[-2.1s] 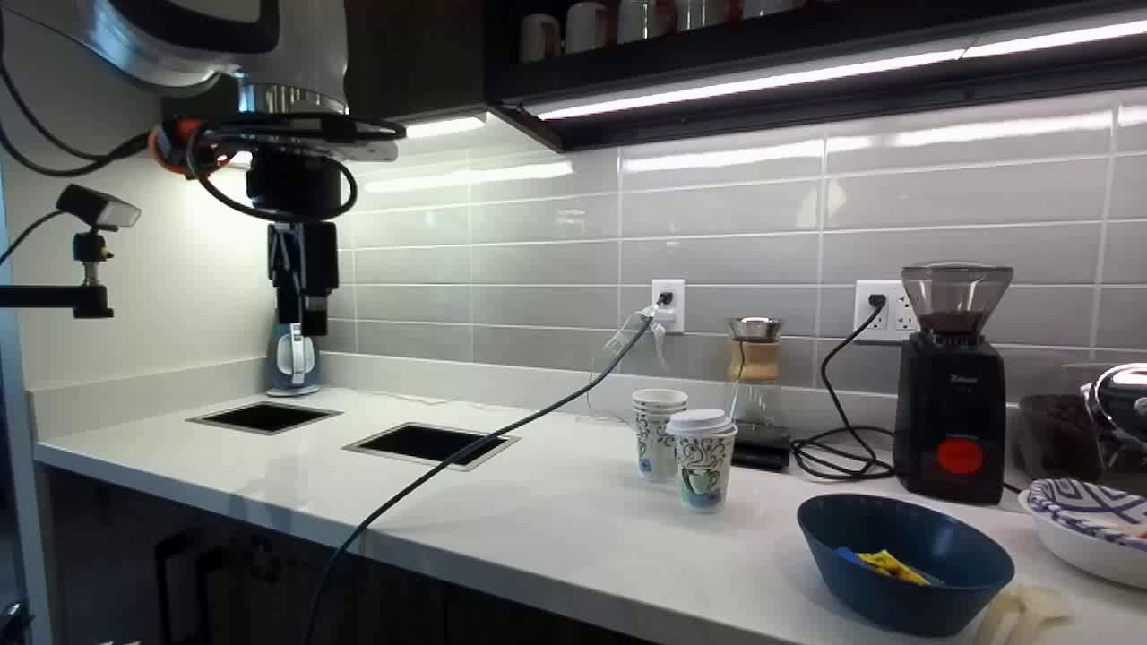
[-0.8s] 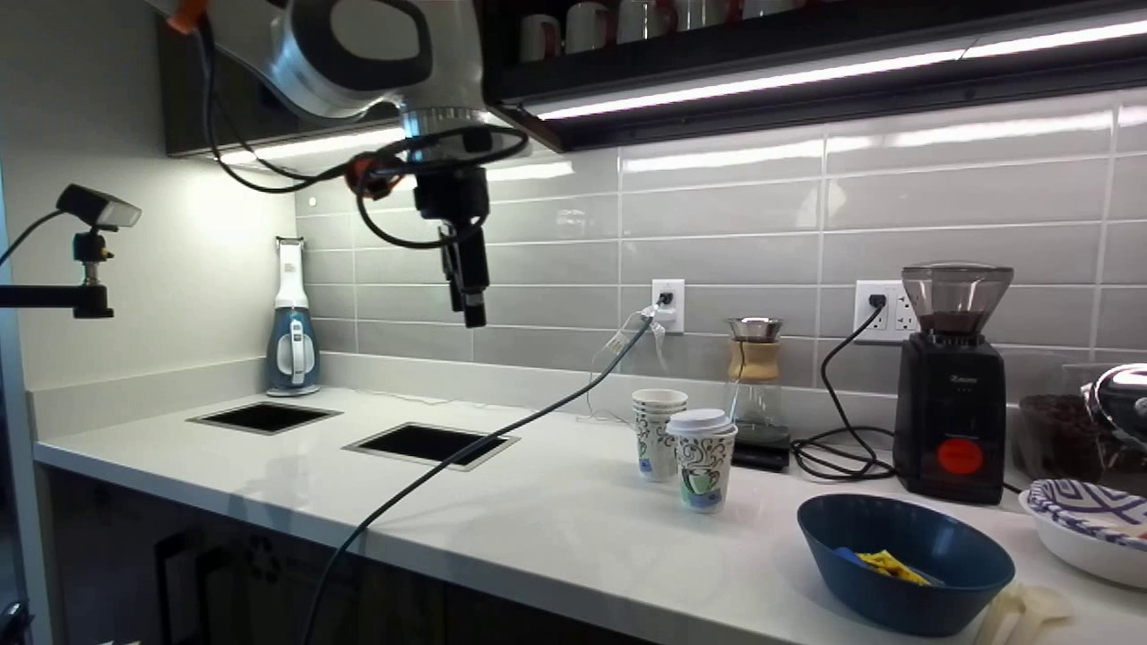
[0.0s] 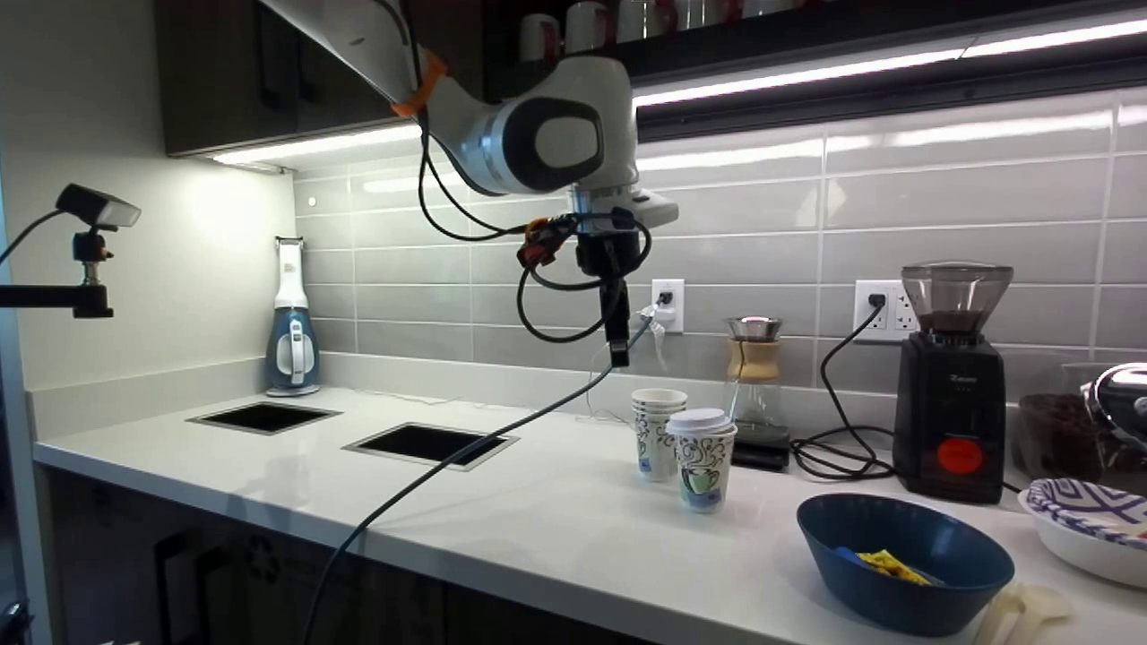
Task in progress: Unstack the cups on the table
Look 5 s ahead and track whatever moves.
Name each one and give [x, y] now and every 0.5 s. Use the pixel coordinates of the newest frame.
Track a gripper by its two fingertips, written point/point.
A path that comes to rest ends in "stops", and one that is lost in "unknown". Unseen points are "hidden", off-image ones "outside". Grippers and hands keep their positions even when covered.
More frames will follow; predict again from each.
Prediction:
patterned paper cup: [660, 428] [660, 428] [660, 428] [660, 428] [660, 428] [660, 428] [659, 427] [658, 426] [655, 421] [639, 392] [635, 389]
patterned paper cup: [660, 435] [660, 435] [660, 435] [660, 435] [660, 435] [660, 435] [659, 435] [658, 433] [655, 428] [639, 398] [633, 434]
patterned paper cup: [660, 443] [660, 443] [660, 443] [660, 443] [660, 443] [660, 443] [659, 442] [658, 440] [655, 435] [639, 405] [633, 441]
gripper: [621, 364]/[620, 338] [622, 355]/[620, 329] [631, 378]/[629, 352] [635, 403]/[635, 378] [658, 402]/[659, 385] [660, 405]/[663, 391] [660, 405]/[662, 399] [662, 401]/[662, 400] [657, 395]/[657, 394] [639, 363]/[640, 362] [636, 356]/[636, 355]

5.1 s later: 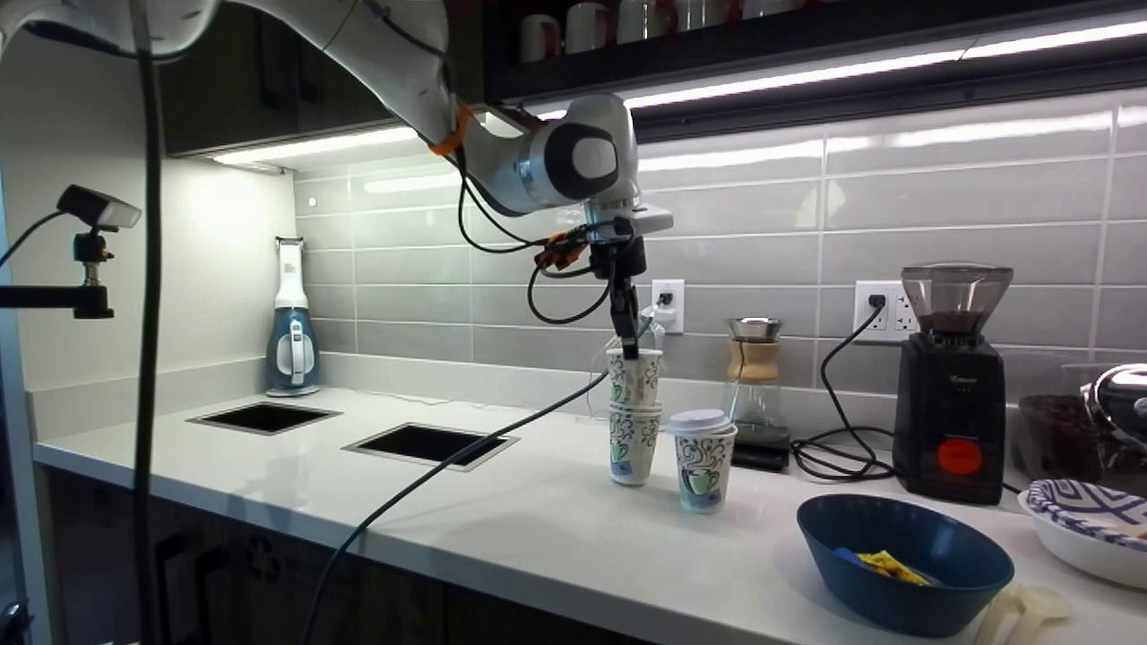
patterned paper cup: [634, 389] [631, 377] [636, 330] [695, 301] [770, 326] [800, 383] [807, 434] [808, 456] [807, 469] stops
white plastic cup lid: [699, 421] [665, 451] [611, 451] stops
gripper: [633, 357]/[633, 357] [631, 348]/[631, 347] [631, 300]/[631, 299] [689, 273]/[689, 272] [775, 290]/[775, 289] [798, 356]/[798, 355] [805, 409]/[805, 408] [806, 425]/[807, 421] [772, 375]/[775, 356] [697, 322]/[686, 304] [672, 343]/[649, 327]

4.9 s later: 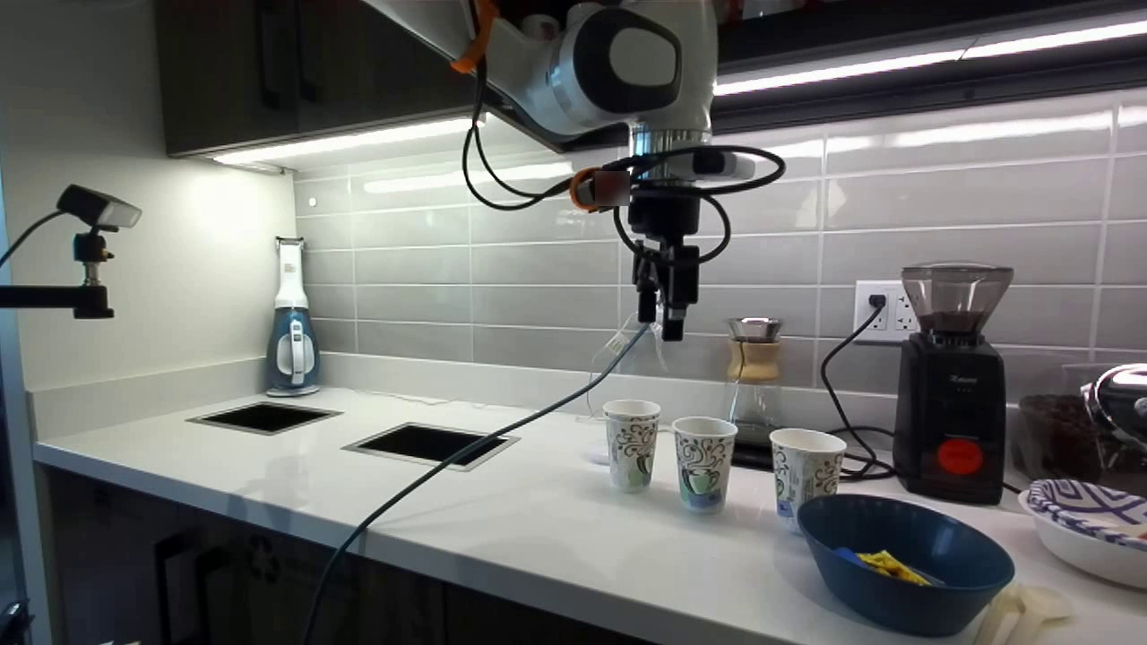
patterned paper cup: [631, 443] [631, 443] [631, 443] [631, 443] [630, 441] [627, 437] [623, 422] [616, 393] [612, 393] [609, 401] [605, 408]
patterned paper cup: [631, 450] [631, 450] [631, 450] [631, 450] [630, 448] [627, 444] [623, 429] [616, 400] [613, 401] [610, 409] [607, 415]
gripper: [672, 340]/[650, 323] [672, 343]/[648, 327] [647, 375]/[625, 355] [648, 417]/[632, 399] [640, 420]/[636, 415] [639, 418]/[639, 417] [629, 391]/[628, 391] [621, 357]/[620, 357] [640, 368]/[639, 367] [618, 372]/[617, 372] [621, 370]/[620, 370]

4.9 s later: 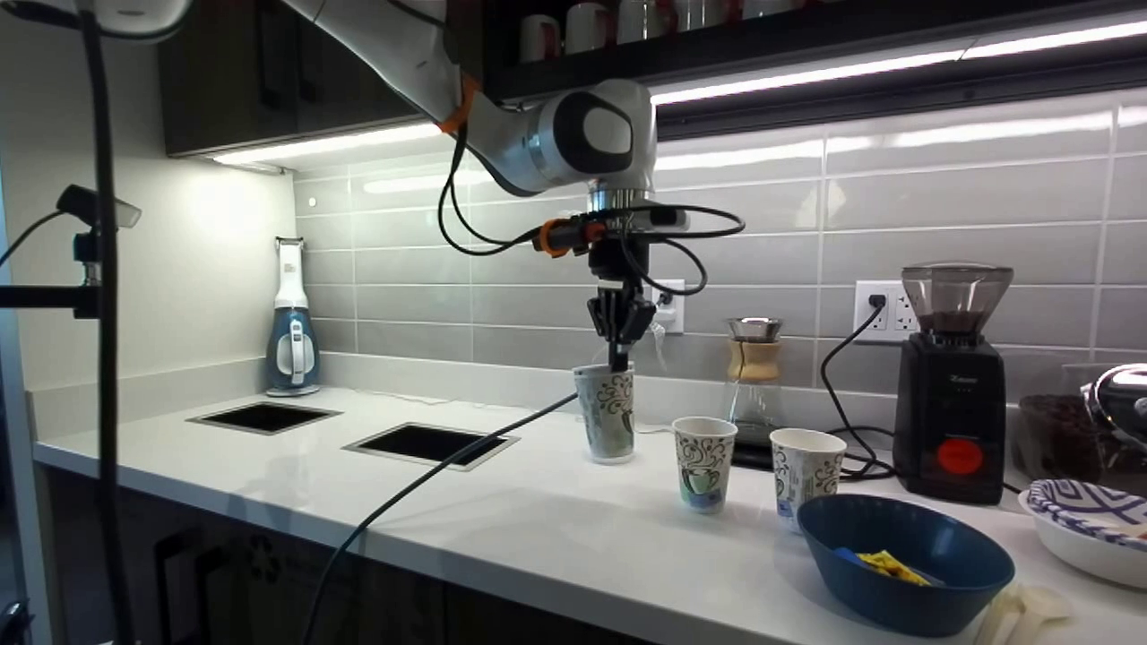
patterned paper cup: [606, 408] [599, 407] [597, 413] [599, 415] [621, 407] [606, 402] [585, 407] [580, 407] [582, 392] [581, 385] [587, 371]
patterned paper cup: [608, 416] [600, 415] [598, 420] [600, 422] [623, 414] [607, 410] [586, 414] [581, 414] [583, 405] [591, 445] [598, 459]
gripper: [621, 370]/[620, 370] [609, 369]/[608, 369] [603, 379]/[602, 379] [614, 375]/[613, 375] [629, 366]/[628, 366] [616, 365]/[615, 365] [597, 370]/[596, 370] [600, 378]/[599, 377] [597, 358]/[596, 358] [596, 354]/[595, 353] [605, 345]/[604, 344]

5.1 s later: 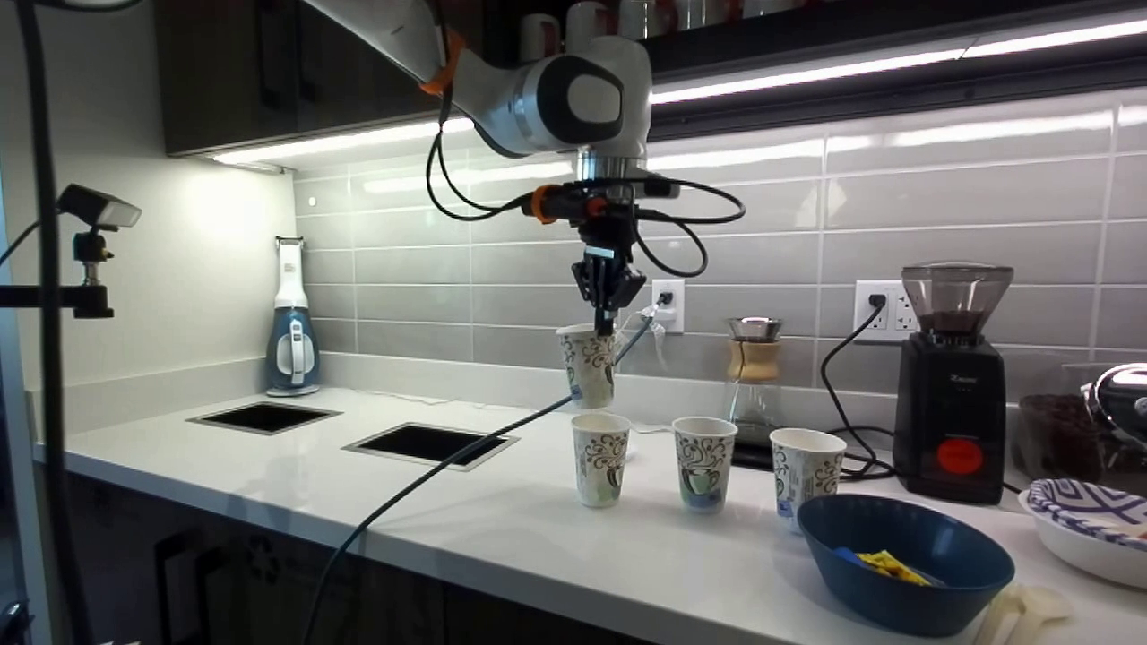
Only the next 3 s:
patterned paper cup: [590, 366] [608, 338] [645, 364] [663, 408] [672, 437] stops
gripper: [606, 335]/[605, 335] [624, 306]/[623, 306] [661, 343]/[660, 343] [681, 398]/[680, 397] [681, 402]/[668, 390] [698, 346]/[658, 338] [722, 294]/[671, 298]

